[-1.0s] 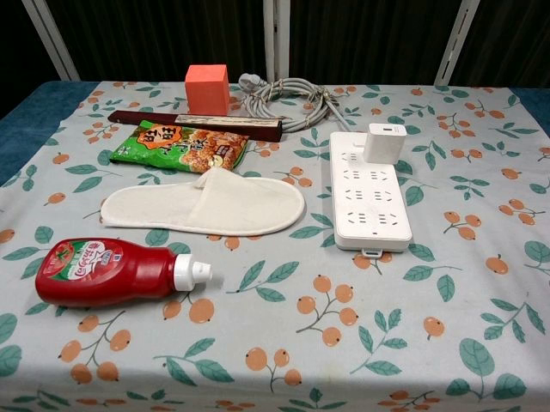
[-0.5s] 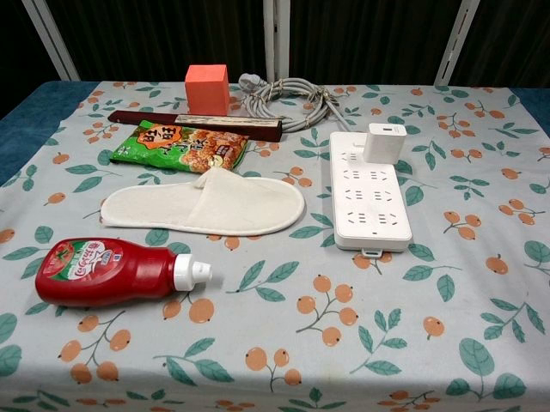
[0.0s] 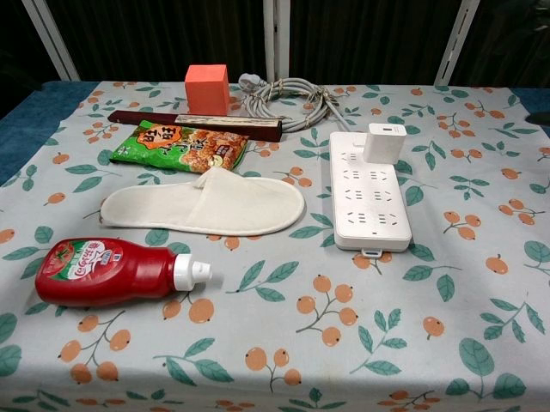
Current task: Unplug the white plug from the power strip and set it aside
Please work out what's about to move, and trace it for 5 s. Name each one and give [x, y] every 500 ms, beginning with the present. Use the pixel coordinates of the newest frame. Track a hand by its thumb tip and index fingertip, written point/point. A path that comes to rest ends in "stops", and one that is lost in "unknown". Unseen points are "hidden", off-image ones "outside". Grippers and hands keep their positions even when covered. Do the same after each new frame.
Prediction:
white plug: [384, 143] [384, 143] [384, 143] [384, 143] [386, 143] [392, 141] [397, 139] [403, 140] [408, 138] [434, 135] [474, 168]
white power strip: [367, 191] [367, 191] [367, 191] [367, 191] [369, 190] [372, 188] [375, 187] [378, 187] stops
left robot hand: outside [253, 250]/[323, 198] [295, 266]/[363, 217] [310, 271]/[377, 219] [313, 268]/[378, 215] [311, 266]/[375, 212] [311, 264]/[373, 209] [311, 262]/[372, 207] [312, 262]/[371, 208] [296, 233]/[353, 174] [204, 160]/[244, 93]
right robot hand: [527, 118]/[503, 69] [417, 130]/[395, 89] [388, 151]/[366, 116] [379, 162]/[363, 139] [377, 158]/[361, 144] [382, 155]/[368, 144] [387, 150]/[374, 140] [393, 149]/[381, 138] [397, 145]/[386, 133] [422, 141]/[410, 131] [471, 160]/[452, 133]

